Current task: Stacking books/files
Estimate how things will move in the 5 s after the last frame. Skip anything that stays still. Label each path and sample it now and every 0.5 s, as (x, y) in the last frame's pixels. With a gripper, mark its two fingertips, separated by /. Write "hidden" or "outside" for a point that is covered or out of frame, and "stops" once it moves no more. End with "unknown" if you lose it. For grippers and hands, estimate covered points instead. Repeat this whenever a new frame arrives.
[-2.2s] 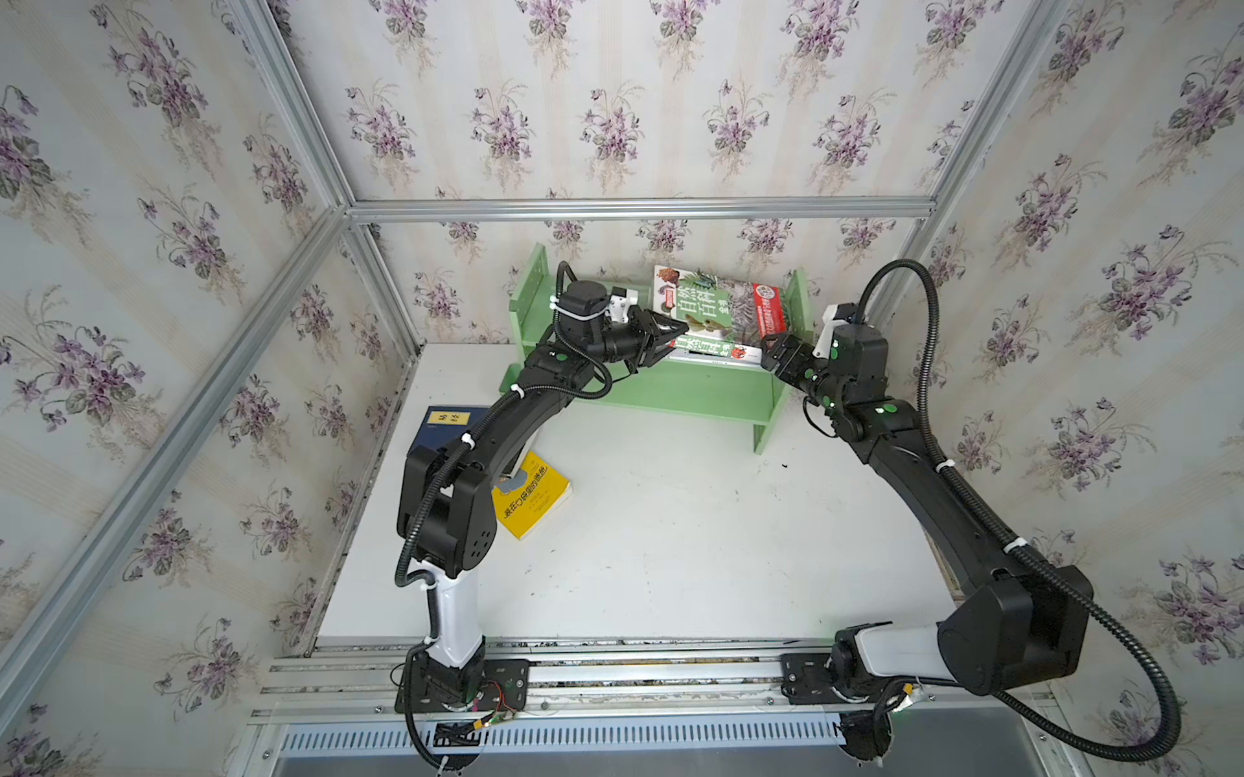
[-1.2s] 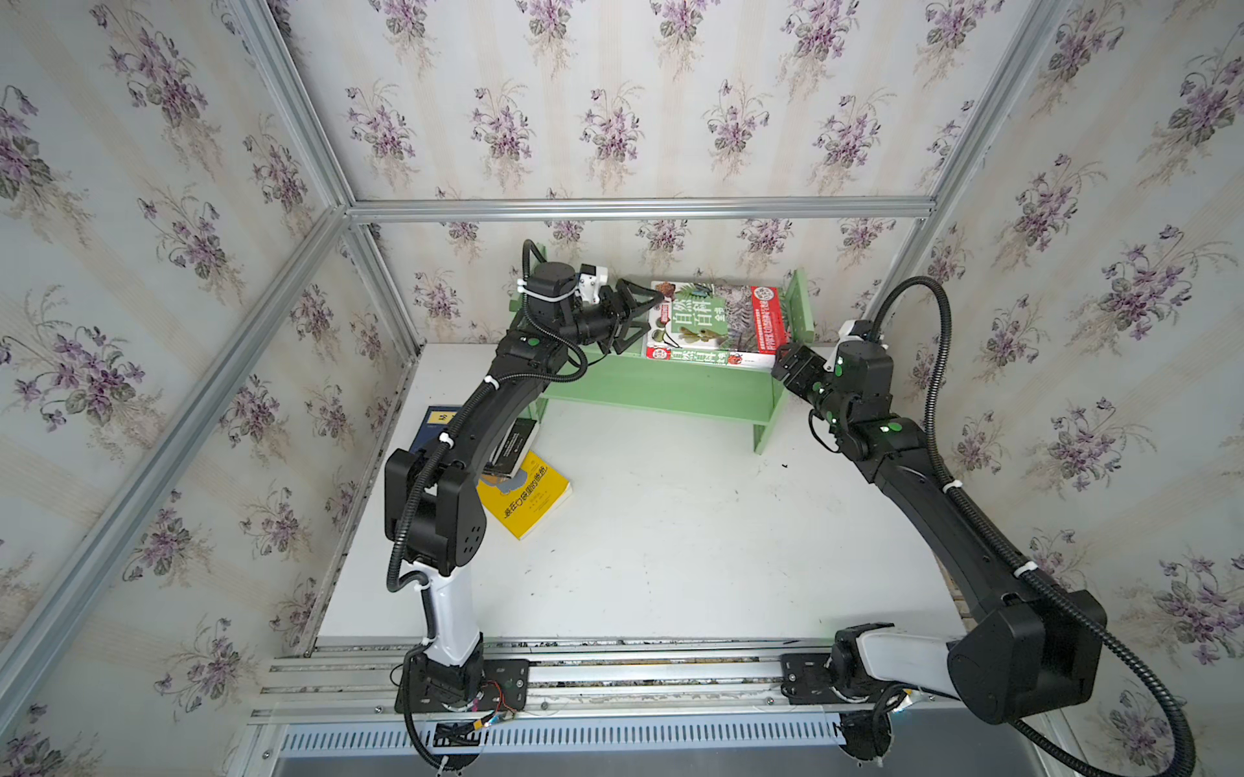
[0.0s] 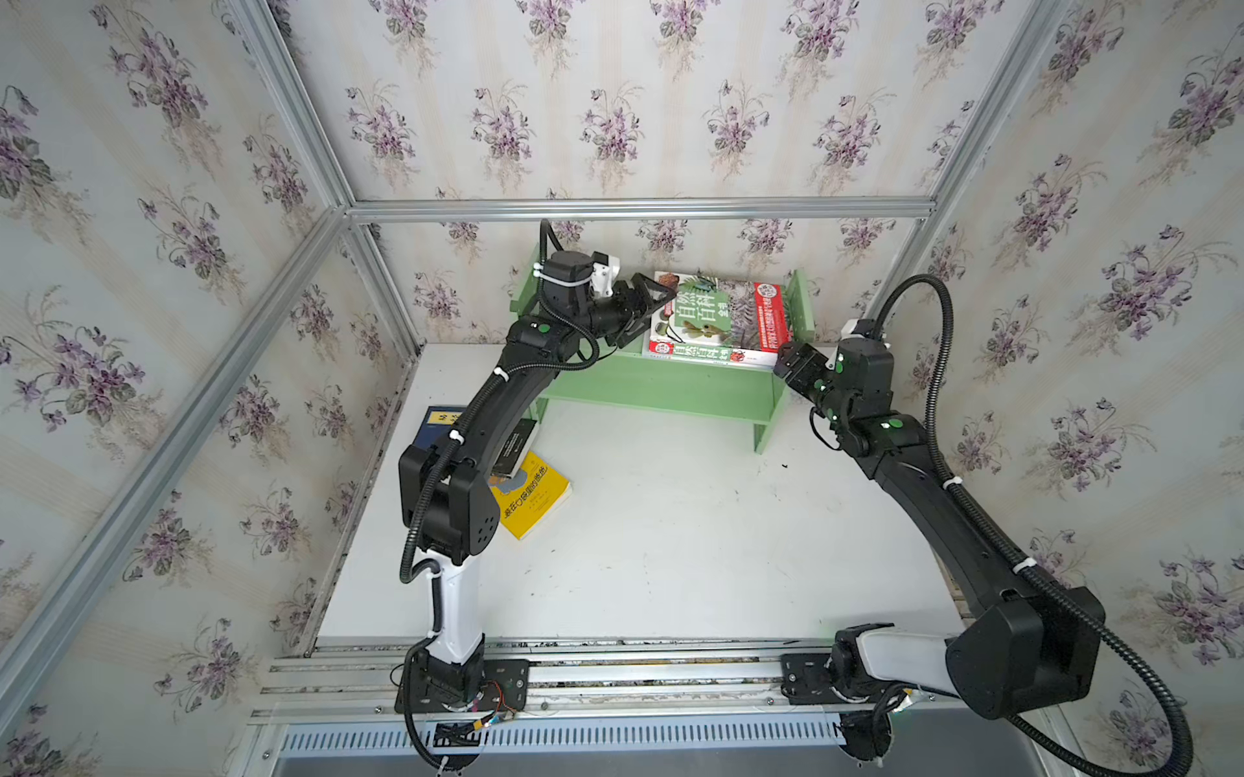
left gripper: (676, 293)/(655, 321) (676, 297)/(653, 326) (592, 323)/(575, 353) (507, 350)/(498, 379) (495, 424)/(486, 455) (488, 483)/(479, 517) (501, 479)/(493, 515) (516, 481)/(506, 511) (525, 485)/(515, 513) (525, 485)/(516, 508) (525, 484)/(517, 502)
right gripper: (781, 348)/(776, 369) (781, 348)/(776, 369) (758, 347)/(760, 376) (735, 346)/(744, 383) (641, 405)/(650, 433) (559, 455)/(569, 476) (534, 463)/(545, 485) (524, 463)/(537, 487) (524, 463)/(537, 485) (533, 463)/(542, 485) (541, 464)/(547, 484)

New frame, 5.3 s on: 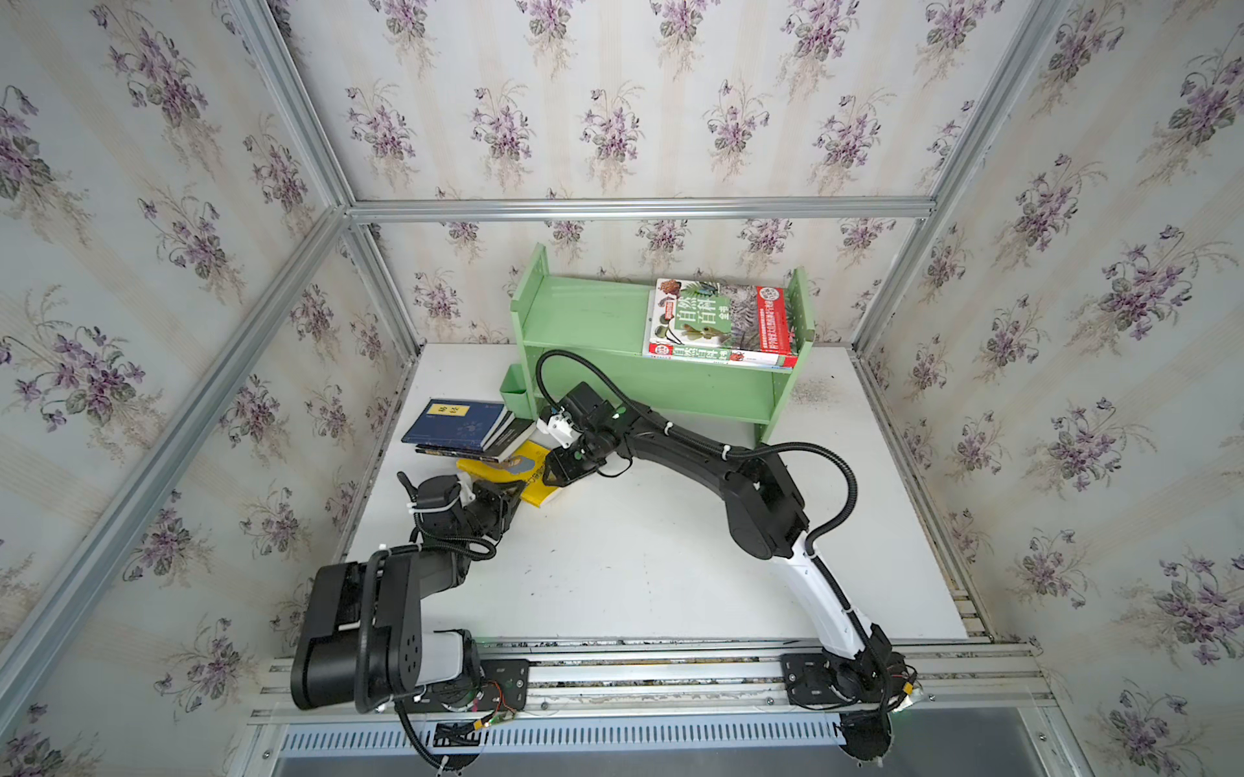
yellow book with cartoon figure: (511, 468) (495, 402) (492, 315) (560, 220) (602, 191) (627, 206) (663, 235) (705, 274) (729, 295) (721, 291) (710, 295)
dark blue book with yellow label: (453, 423) hidden hidden (488, 363) hidden hidden hidden hidden (488, 363) stops
left gripper: (525, 484)/(517, 499) (505, 424)/(496, 440) (500, 346)/(490, 363) (561, 261)/(552, 279) (598, 236)/(591, 253) (621, 251)/(613, 268) (638, 265)/(629, 282) (652, 279)/(642, 295) (660, 287)/(648, 303) stops
right gripper: (546, 464)/(550, 484) (577, 398)/(601, 428) (628, 350)/(655, 390) (631, 326)/(662, 377) (641, 301)/(671, 355) (657, 276)/(680, 328) (691, 281)/(712, 327) (738, 307)/(759, 343) (765, 321)/(786, 352) (776, 315)/(795, 351) (787, 309)/(800, 352)

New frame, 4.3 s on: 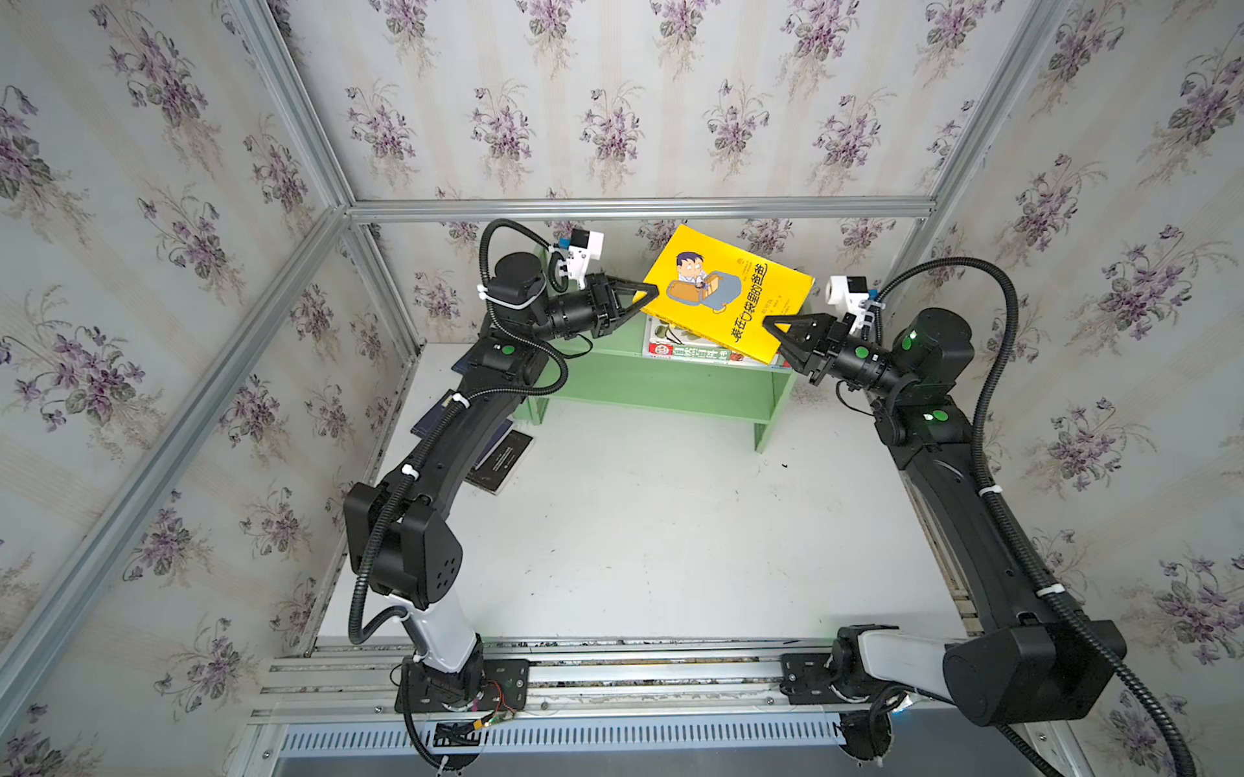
yellow book with cartoon figure: (727, 291) (711, 291) (707, 301) (712, 308) (713, 312) stops
left gripper: (659, 287)/(647, 303) (655, 291)/(643, 305) (659, 303)/(647, 315) (664, 311)/(651, 327) (668, 311)/(653, 331) (671, 305)/(653, 328) (669, 300)/(649, 325) (650, 297)/(631, 321) (589, 297)/(576, 323) (503, 336)/(503, 355) (458, 350)/(452, 381)
right gripper: (764, 319)/(785, 350) (795, 309)/(809, 354) (776, 309)/(787, 350) (744, 299)/(754, 339) (730, 297)/(739, 335) (729, 301)/(738, 336) (729, 302)/(737, 336) (732, 302)/(741, 338) (733, 311)/(746, 353) (669, 339)/(683, 380) (640, 353)/(654, 394)

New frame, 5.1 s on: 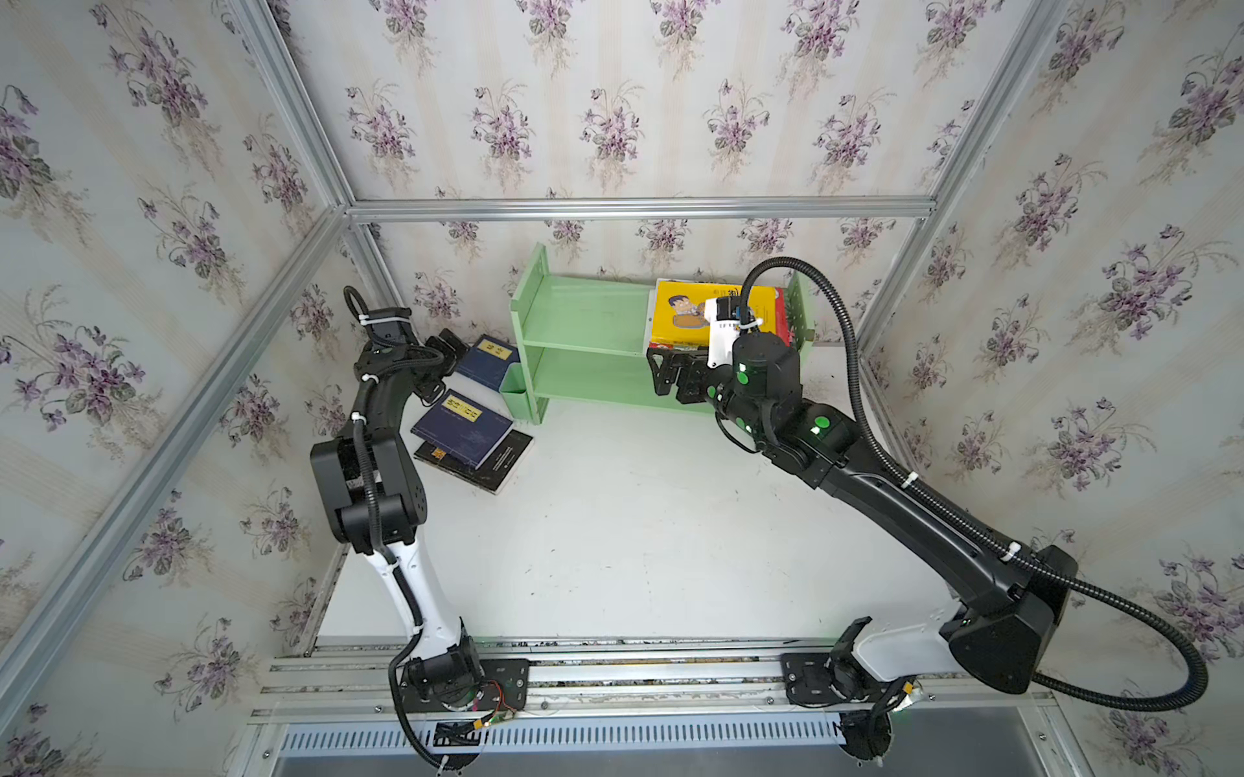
dark blue book with yellow label: (461, 427) (463, 427) (476, 451) (496, 473) (526, 487) (588, 513) (598, 517) (600, 517) (603, 515) (601, 509) (594, 484)
black book with antler design: (474, 451) (474, 451) (486, 470) (498, 486) (527, 499) (587, 527) stops
left gripper: (463, 344)/(447, 385) (459, 348)/(441, 392) (468, 375)/(453, 420) (482, 407)/(459, 455) (507, 426)/(479, 474) (562, 443)/(533, 481) (573, 465)/(550, 502) (578, 488)/(560, 525) (583, 496)/(566, 531) (579, 505)/(567, 529) (571, 484)/(563, 503)
right gripper: (647, 352)/(659, 392) (655, 352)/(657, 390) (665, 350)/(665, 387) (691, 368)/(694, 409) (700, 395)/(707, 434) (684, 425)/(695, 459) (658, 450)/(666, 478) (629, 474)/(633, 495) (617, 481)/(616, 502) (608, 475)/(606, 496) (607, 460)/(609, 480)

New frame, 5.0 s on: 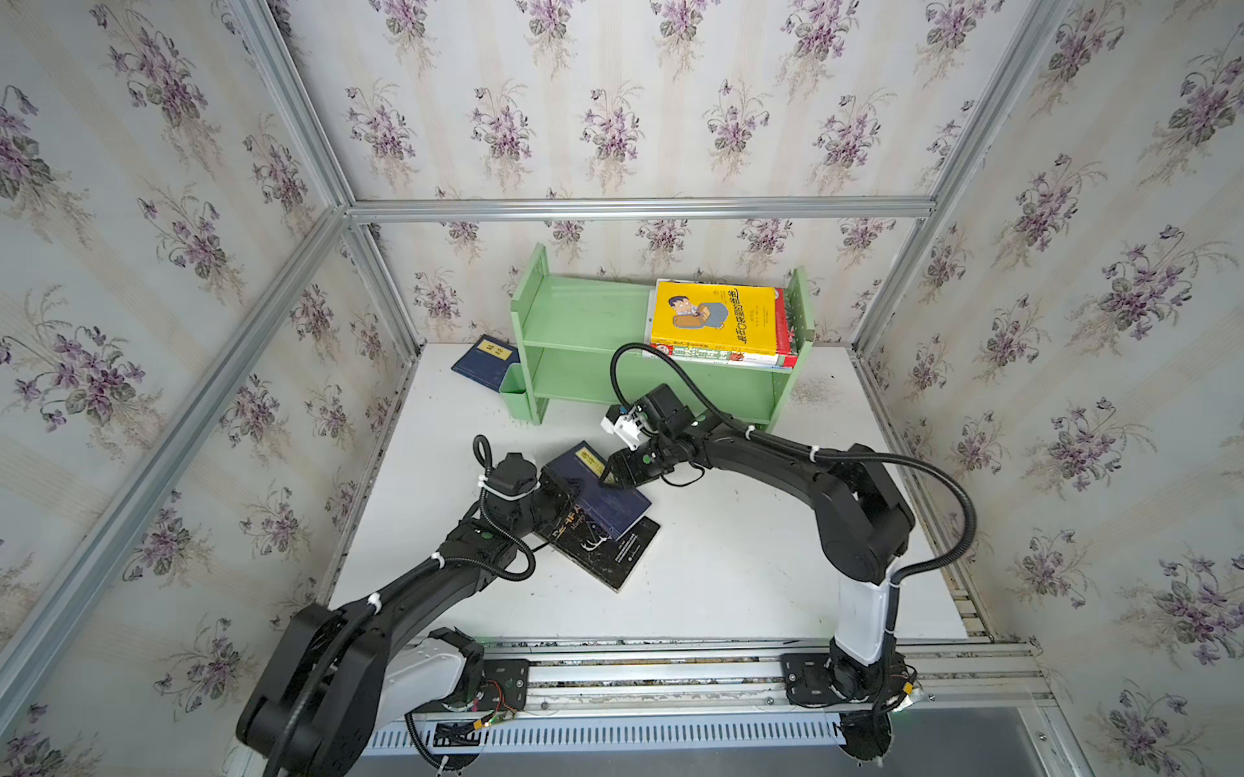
dark blue book with yellow label: (597, 490) (554, 406) (560, 348) (558, 312) (565, 296) (574, 309) (574, 322) (570, 339) (573, 368) (594, 394) (626, 379)
left gripper: (573, 490)/(566, 509) (538, 402)/(531, 420) (546, 342)/(537, 361) (543, 316)/(538, 334) (552, 302)/(550, 321) (562, 315)/(561, 333) (561, 328)/(561, 345) (555, 344)/(553, 361) (557, 371)/(554, 389) (578, 396)/(576, 411) (612, 381)/(610, 394)
right gripper: (606, 464)/(606, 484) (610, 394)/(643, 427) (686, 334)/(707, 377) (663, 330)/(692, 370) (668, 331)/(699, 371) (685, 343)/(712, 382) (683, 352)/(708, 389) (673, 348)/(699, 383) (662, 351)/(693, 385) (702, 345)/(734, 382) (756, 348)/(783, 388)

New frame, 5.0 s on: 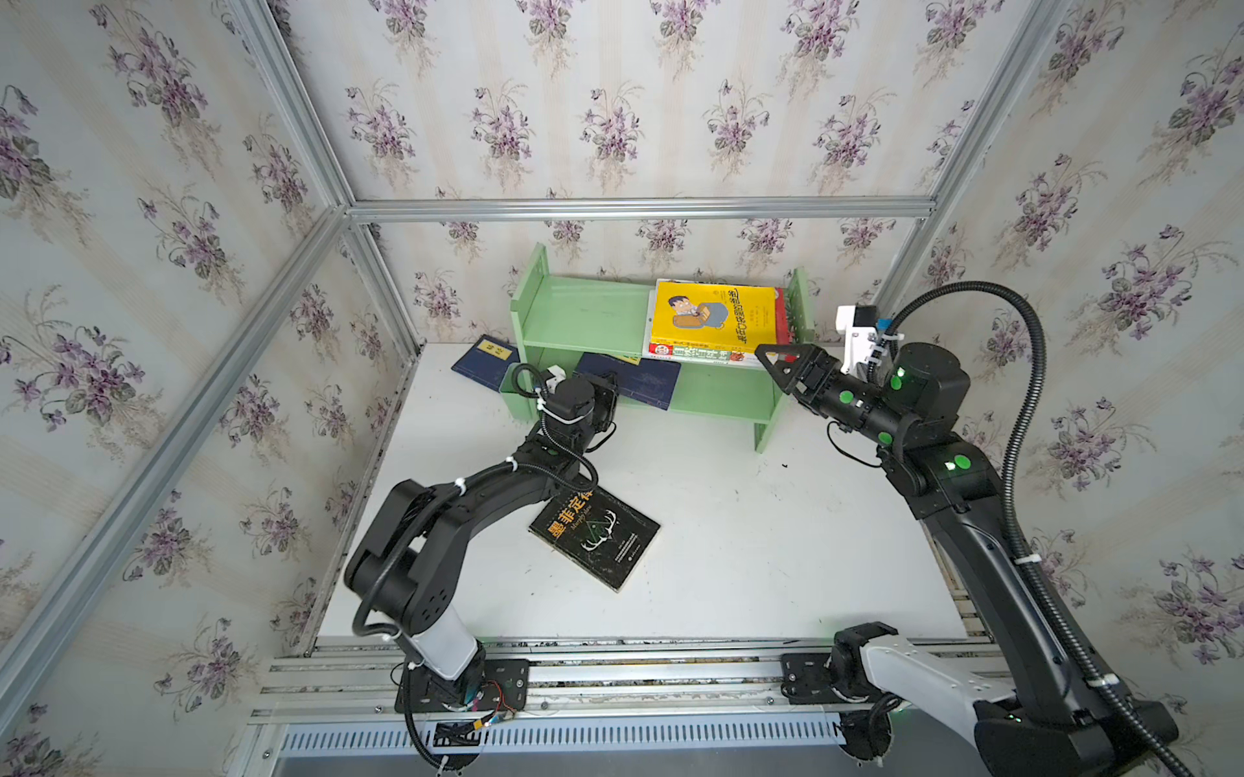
left gripper: (612, 381)/(610, 394) (634, 387)/(632, 398) (640, 385)/(638, 398) (638, 381)/(638, 396) (636, 375)/(634, 394) (644, 372)/(639, 393) (644, 371)/(638, 392) (614, 396)/(627, 412) (516, 409)/(528, 426) (515, 354)/(514, 375) (515, 350)/(506, 378)
right gripper: (756, 348)/(783, 388) (776, 373)/(803, 414) (770, 375)/(797, 414) (764, 381)/(793, 418) (768, 388)/(795, 425) (769, 392)/(795, 429) (770, 392)/(795, 429) (766, 378)/(790, 413) (762, 361)/(780, 392) (776, 354)/(787, 383) (777, 357)/(784, 384)

